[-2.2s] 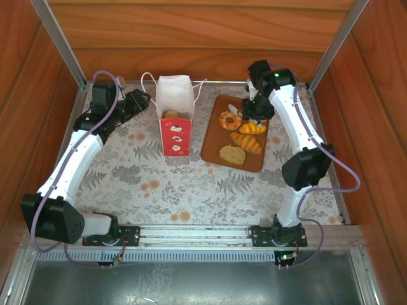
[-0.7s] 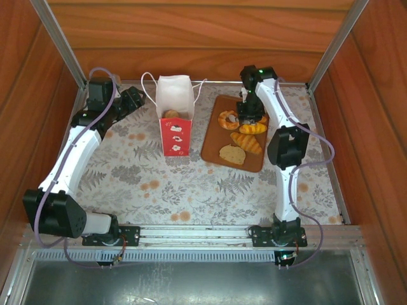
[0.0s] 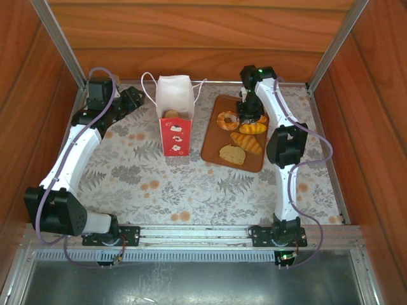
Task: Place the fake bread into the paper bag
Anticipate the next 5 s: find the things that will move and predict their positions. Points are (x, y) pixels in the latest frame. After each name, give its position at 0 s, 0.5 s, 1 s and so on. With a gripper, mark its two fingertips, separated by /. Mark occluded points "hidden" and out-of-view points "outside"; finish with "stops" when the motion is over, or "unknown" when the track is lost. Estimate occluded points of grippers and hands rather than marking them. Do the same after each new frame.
ring-shaped bread: (228, 120) (233, 113) (239, 104) (237, 98) (231, 83) (210, 82) (187, 85) (176, 90) (176, 95) (178, 101) (180, 106)
robot's left gripper: (131, 103)/(144, 94) (125, 97)/(138, 88) (138, 100)/(151, 92) (150, 107)/(160, 100) (155, 104)/(160, 101) (157, 100)/(158, 100) stops
robot's right gripper: (241, 123)/(249, 123) (248, 118)/(255, 118) (256, 118)/(264, 118) (258, 120)/(266, 120) (256, 110)/(265, 110) (242, 102)/(251, 101) (217, 111)/(225, 109) (205, 109)/(212, 107) (203, 112)/(210, 110) (204, 116)/(212, 114) (205, 118)/(214, 115)

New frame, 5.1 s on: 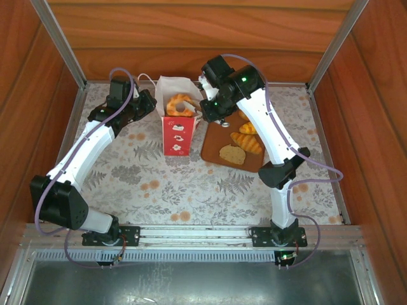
robot's left gripper: (156, 101)/(156, 101) (156, 101)/(156, 101) (156, 101)/(156, 101) (156, 101)/(156, 101) (155, 101)/(156, 101) (153, 101)/(159, 97) (144, 100)/(156, 93) (140, 102)/(154, 95) (139, 104)/(154, 96) stops
robot's right gripper: (205, 118)/(214, 115) (204, 118)/(215, 115) (207, 110)/(218, 107) (228, 104)/(240, 102) (263, 117)/(276, 117) (272, 139)/(284, 139) (269, 146)/(280, 144) (268, 149)/(280, 143) (263, 148)/(275, 143) (260, 149)/(271, 145) (260, 149)/(271, 145)

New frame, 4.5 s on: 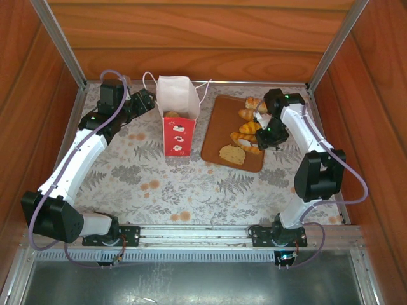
long striped croissant: (246, 143) (245, 143) (246, 140) (248, 131) (252, 105) (240, 91) (206, 85) (173, 81) (175, 90) (175, 101) (176, 107)
robot's left gripper: (139, 104)/(154, 96) (136, 106)/(152, 97) (135, 105)/(151, 97) (136, 105)/(151, 97) (141, 102)/(156, 93) (149, 101)/(162, 93) (153, 100)/(159, 96) (153, 98)/(156, 96) stops
robot's right gripper: (260, 149)/(271, 145) (260, 149)/(271, 145) (260, 148)/(269, 146) (265, 142)/(274, 140) (270, 128)/(281, 129) (262, 120)/(271, 121) (232, 115)/(241, 115) (196, 106)/(206, 105) (194, 109)/(204, 108) (192, 118)/(202, 114) (190, 116)/(204, 110)

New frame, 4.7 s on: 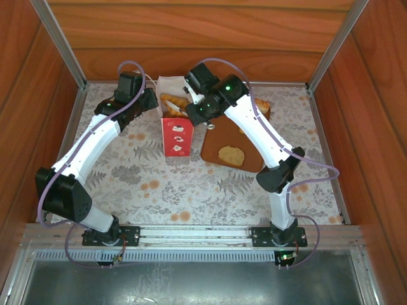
robot's left gripper: (150, 97)/(154, 96) (149, 97)/(155, 96) (149, 97)/(155, 95) (149, 98)/(158, 95) (145, 96)/(161, 92) (136, 94)/(155, 88) (134, 98)/(153, 92) (134, 98)/(152, 92) (134, 99)/(152, 93) (133, 100)/(151, 93) (129, 99)/(147, 92)
robot's right gripper: (191, 119)/(204, 113) (191, 113)/(205, 107) (215, 100)/(230, 94) (249, 105)/(265, 103) (263, 144)/(277, 146) (250, 165)/(262, 168) (250, 162)/(261, 167) (250, 165)/(259, 170) (250, 166)/(258, 170) (250, 170)/(257, 173) (251, 167)/(256, 169)

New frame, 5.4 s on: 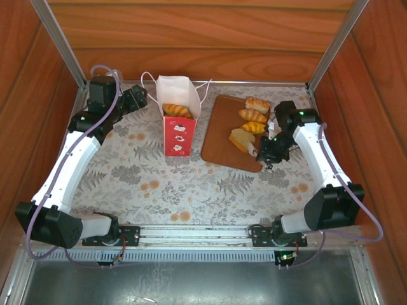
bread slice: (242, 140) (249, 121) (251, 101) (239, 82) (212, 71) (193, 77) (178, 84) (177, 90) (176, 98) hidden hidden
robot's left gripper: (127, 98)/(145, 91) (130, 96)/(147, 89) (135, 95)/(152, 87) (143, 101)/(158, 93) (147, 102)/(158, 96) (148, 106)/(158, 100) (148, 106)/(156, 101) (147, 103)/(151, 100) (146, 102)/(149, 100) (148, 101)/(148, 100) (145, 102)/(152, 98)
robot's right gripper: (257, 160)/(262, 162) (263, 150)/(269, 151) (267, 136)/(273, 136) (260, 124)/(266, 123) (239, 115)/(245, 114) (212, 111)/(218, 110) (205, 117)/(211, 115) (203, 120)/(210, 118) (205, 120)/(212, 118) (204, 120)/(214, 117) (215, 104)/(225, 102)

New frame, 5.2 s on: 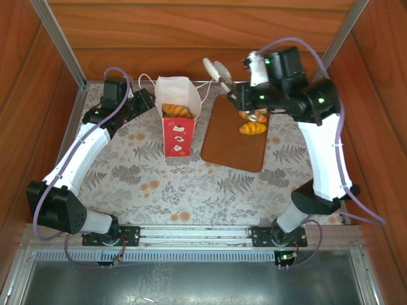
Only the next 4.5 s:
robot's left gripper: (142, 103)/(154, 96) (128, 102)/(147, 93) (125, 104)/(145, 95) stops
robot's right gripper: (230, 96)/(240, 95) (267, 111)/(278, 113) (271, 136)/(281, 136) (273, 144)/(282, 139) (278, 135)/(284, 126) (277, 136)/(283, 127) (274, 140)/(281, 129) (273, 141)/(279, 131) (272, 139)/(278, 128) (271, 137)/(277, 127)

